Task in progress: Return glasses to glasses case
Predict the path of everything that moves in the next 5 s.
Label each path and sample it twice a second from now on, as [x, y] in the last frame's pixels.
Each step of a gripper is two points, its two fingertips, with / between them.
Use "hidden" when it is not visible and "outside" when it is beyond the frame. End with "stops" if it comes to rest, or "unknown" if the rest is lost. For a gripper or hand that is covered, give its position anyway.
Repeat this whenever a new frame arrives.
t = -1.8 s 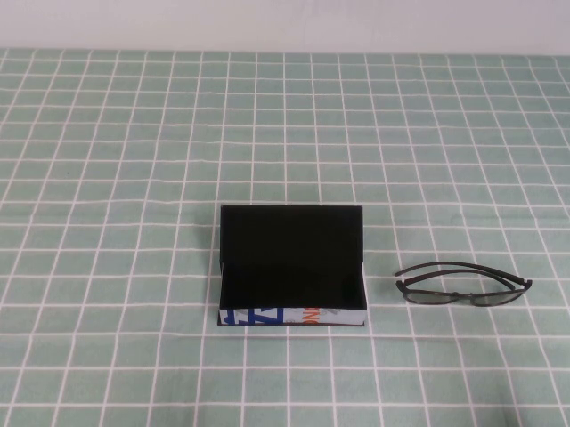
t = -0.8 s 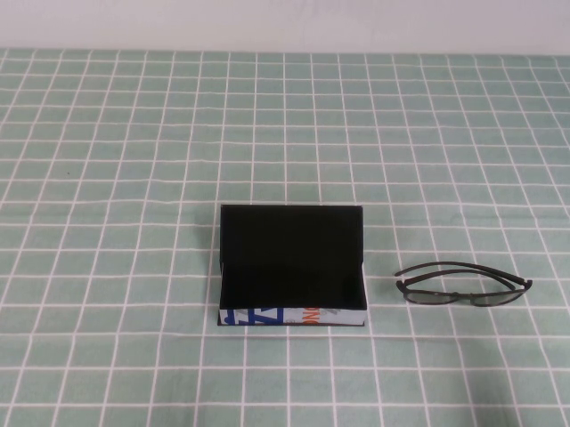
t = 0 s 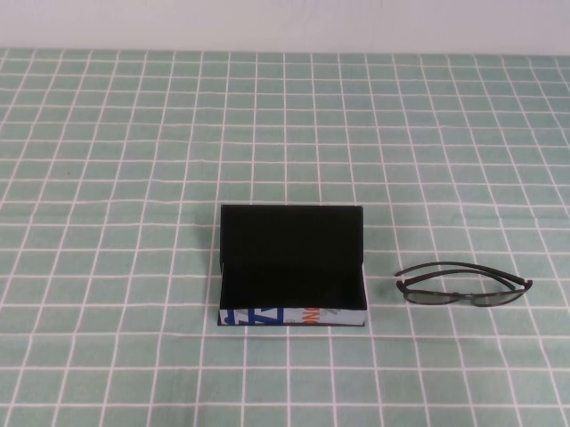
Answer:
robot's right gripper: outside outside outside outside [511, 249]/[513, 244] [467, 288]/[472, 244] [465, 287]/[471, 242] [463, 300]/[469, 257] [461, 316]/[466, 276] [462, 308]/[465, 283] [461, 302]/[466, 278]

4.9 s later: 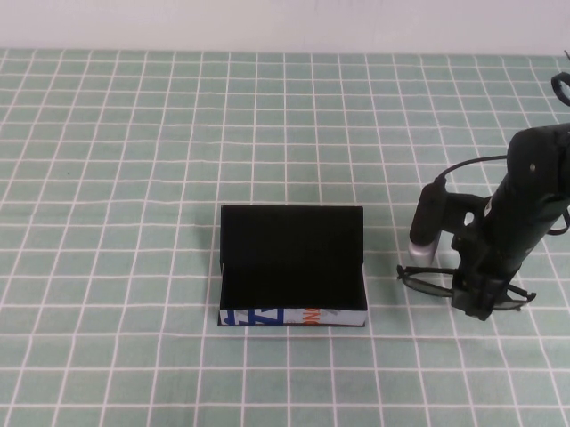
black-framed glasses: [466, 288] [463, 271] [460, 274] [460, 274] [460, 262] [460, 251] [407, 263] [340, 281] [301, 290] [290, 284] [276, 280]
robot's right gripper: [461, 306]/[466, 282] [455, 273]/[463, 248] [460, 262]/[471, 238] [468, 276]/[480, 254] [459, 284]/[467, 270] [460, 272]/[463, 267] [351, 215]/[353, 210] [288, 298]/[289, 292] [299, 303]/[299, 297] [287, 278]/[288, 268] [284, 283]/[287, 266]

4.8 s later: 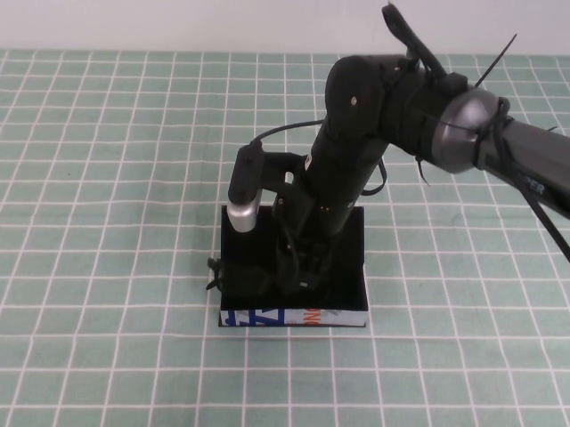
black-framed glasses: [274, 280] [278, 280] [281, 280] [285, 279] [293, 279] [300, 278] [308, 280] [316, 281] [322, 282] stops
black glasses case: [292, 265] [292, 265] [293, 265] [294, 265] [301, 265] [309, 265] [318, 266] [327, 267] [334, 268] stops
robot's right gripper: [285, 281]/[287, 264] [270, 285]/[272, 268] [192, 266]/[193, 262] [216, 282]/[216, 282] [225, 272]/[225, 272] [248, 262]/[248, 262] [274, 271]/[274, 271] [233, 249]/[233, 249] [252, 254]/[252, 254] [250, 191]/[250, 191] [313, 185]/[313, 185]

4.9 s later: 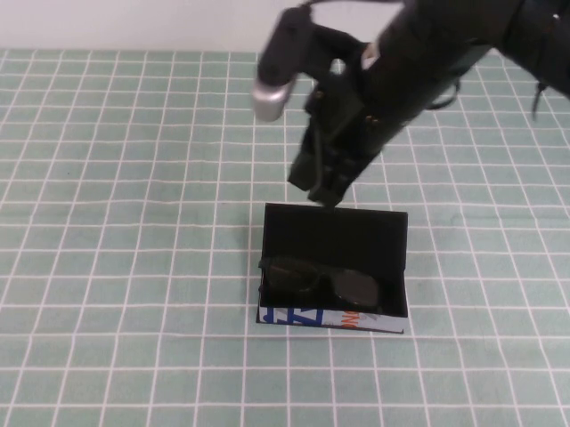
black-framed glasses: [322, 282] [322, 282] [322, 282] [323, 280] [324, 279] [330, 284] [341, 281] stops
robot's left gripper: outside outside [20, 238]/[20, 238] [20, 236]/[20, 236] [20, 236]/[20, 236] [19, 233]/[19, 233] [19, 233]/[19, 233] [19, 233]/[19, 233] [20, 229]/[20, 229] [41, 216]/[41, 216] [43, 235]/[43, 235]
robot's right gripper: [300, 181]/[300, 181] [341, 241]/[341, 241] [337, 277]/[349, 255] [330, 292]/[343, 271] [329, 293]/[341, 274] [336, 284]/[339, 279] [354, 271]/[357, 266] [347, 267]/[359, 251] [344, 224]/[344, 224] [307, 235]/[307, 235] [303, 287]/[303, 287]

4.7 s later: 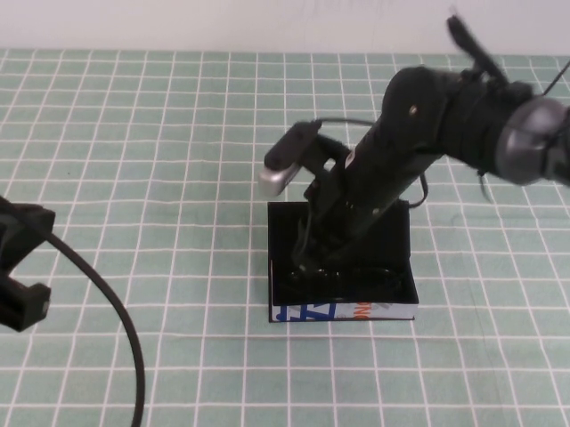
black glasses case: [341, 262] [341, 262] [341, 262] [341, 262] [342, 264] [342, 266] [343, 267] [344, 269] [344, 275] [344, 285] [343, 287]
robot's left gripper: [43, 222]/[43, 222] [43, 237]/[43, 237] [43, 237]/[43, 237] [194, 281]/[194, 281] [318, 327]/[318, 327] [319, 325]/[319, 325] [318, 325]/[318, 325] [318, 325]/[318, 325] [316, 323]/[316, 323] [316, 322]/[316, 322] [322, 308]/[322, 308]
robot's right gripper: [302, 258]/[302, 258] [301, 287]/[301, 287] [291, 265]/[291, 265] [339, 152]/[339, 152] [366, 180]/[366, 180] [361, 188]/[361, 188] [353, 192]/[353, 192] [329, 199]/[329, 199] [295, 221]/[295, 221] [324, 273]/[324, 273] [329, 288]/[329, 288]

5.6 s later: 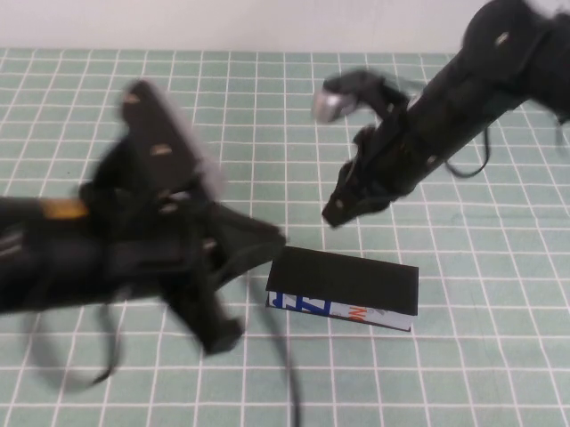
robot's left gripper: [275, 241]/[275, 241] outside outside outside outside outside outside outside outside stops
robot's right gripper: [332, 220]/[332, 220] [497, 26]/[497, 26] outside outside outside outside outside outside outside outside outside

